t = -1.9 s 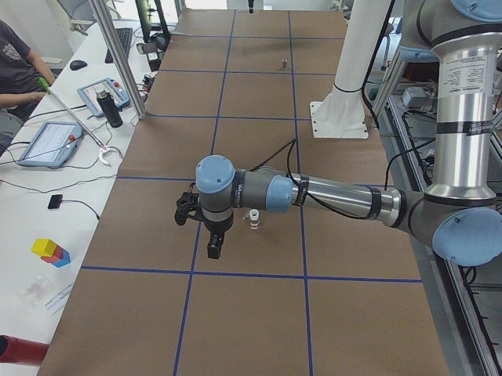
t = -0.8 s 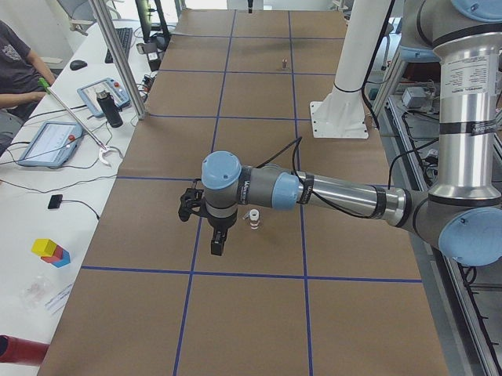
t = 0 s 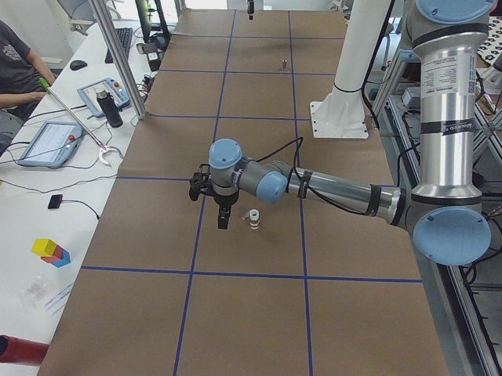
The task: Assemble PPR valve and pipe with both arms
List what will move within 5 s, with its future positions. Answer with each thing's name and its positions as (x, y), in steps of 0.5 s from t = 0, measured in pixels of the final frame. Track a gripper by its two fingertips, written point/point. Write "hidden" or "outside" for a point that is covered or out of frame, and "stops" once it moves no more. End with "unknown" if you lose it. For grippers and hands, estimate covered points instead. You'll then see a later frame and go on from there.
white PPR valve with handle: (253, 219) (253, 219) (253, 219) (253, 219) (253, 219) (253, 219) (253, 219) (253, 218) (252, 210) (251, 174) (248, 139)
robot's left gripper: (225, 226)/(229, 204) (236, 220)/(241, 199) (247, 221)/(252, 201) (251, 224)/(255, 203) (252, 224)/(257, 204) (253, 224)/(257, 206) (252, 224)/(257, 206) (253, 224)/(256, 209) (254, 216)/(255, 208) (246, 182)/(247, 175) (252, 134)/(252, 128)

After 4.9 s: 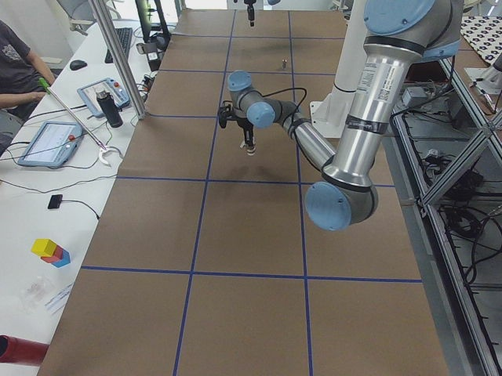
white PPR valve with handle: (249, 147) (245, 115) (242, 112) (239, 112) stops
robot's left gripper: (251, 146)/(251, 140) (247, 110)/(247, 105) (240, 108)/(240, 103) (237, 109)/(237, 104) (237, 107)/(237, 103) (237, 108)/(237, 103) (237, 108)/(237, 103) (237, 108)/(236, 104) (237, 108)/(236, 104) (237, 109)/(236, 104) (236, 107)/(236, 99)

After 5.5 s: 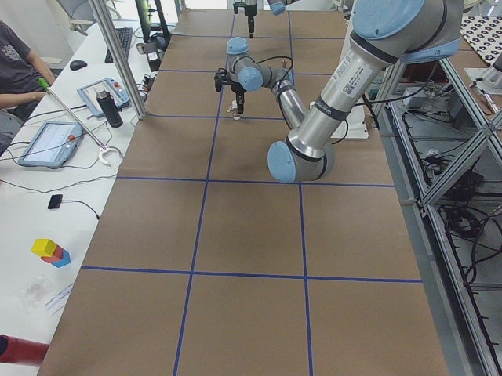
small metal pipe fitting: (285, 63) (285, 63) (285, 63) (285, 63) (285, 63) (285, 63) (285, 63) (285, 63) (279, 63) (261, 70) (245, 78)
robot's left gripper: (241, 115)/(241, 106) (240, 122)/(241, 112) (237, 128)/(238, 118) (237, 132)/(238, 122) (237, 133)/(238, 123) (237, 133)/(238, 123) (237, 133)/(238, 123) (237, 133)/(238, 123) (237, 133)/(238, 123) (236, 140)/(238, 130) (231, 154)/(234, 142)
robot's right gripper: (253, 41)/(252, 35) (262, 52)/(261, 47) (275, 57)/(275, 51) (281, 62)/(282, 55) (283, 63)/(284, 57) (285, 65)/(285, 58) (285, 65)/(286, 60) (285, 65)/(286, 62) (282, 63)/(283, 61) (261, 69)/(263, 67) (241, 86)/(243, 83)

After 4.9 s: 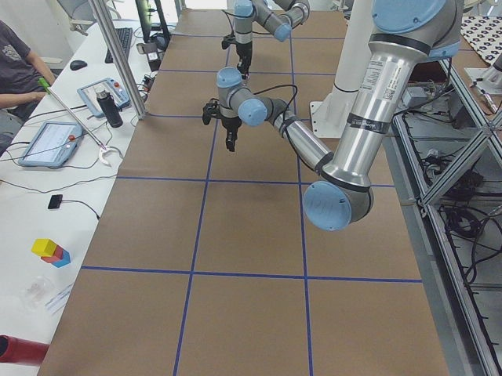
robot's right gripper: (246, 80)/(248, 78) (232, 94)/(234, 91) (231, 95)/(233, 92) (232, 96)/(234, 93) (233, 97)/(236, 94) (234, 98)/(237, 95) stops

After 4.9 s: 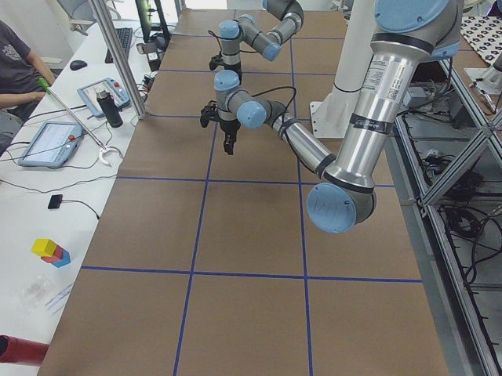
robot's left gripper: (231, 155)/(234, 142) (231, 154)/(234, 142) (230, 154)/(233, 142) (222, 170)/(227, 156) (213, 214)/(222, 197) (202, 249)/(215, 224) (202, 244)/(212, 219) (203, 245)/(212, 219) (203, 252)/(212, 226) (205, 253)/(214, 227) (209, 255)/(217, 228)
robot's right gripper: (237, 101)/(239, 98) (235, 102)/(240, 94) (235, 91)/(242, 82) (240, 63)/(245, 55) (244, 32)/(245, 25) (251, 16)/(250, 10) stops

